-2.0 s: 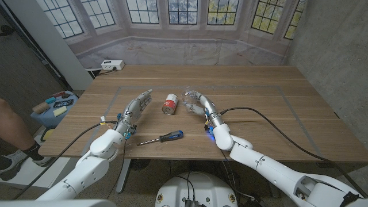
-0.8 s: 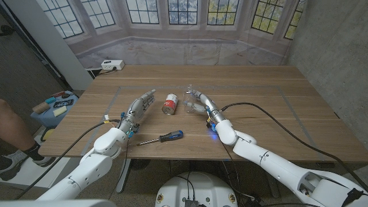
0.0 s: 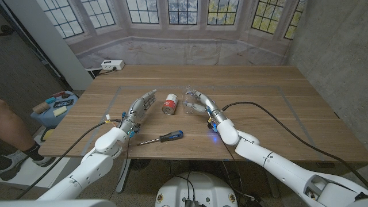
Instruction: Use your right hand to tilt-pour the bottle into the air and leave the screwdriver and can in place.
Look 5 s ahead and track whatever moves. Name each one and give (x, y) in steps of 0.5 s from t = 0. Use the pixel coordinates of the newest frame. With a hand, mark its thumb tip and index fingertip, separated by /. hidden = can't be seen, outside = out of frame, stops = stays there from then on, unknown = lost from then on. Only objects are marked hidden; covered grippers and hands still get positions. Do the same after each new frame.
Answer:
right robot hand: (183, 103)/(187, 92) (182, 103)/(187, 90) (182, 102)/(188, 88) (184, 98)/(189, 86) (186, 95)/(190, 84) (188, 92)/(192, 82) (192, 88)/(195, 80) (197, 84)/(198, 78) (200, 84)/(201, 76) (204, 85)/(204, 75) (208, 83)/(207, 73)

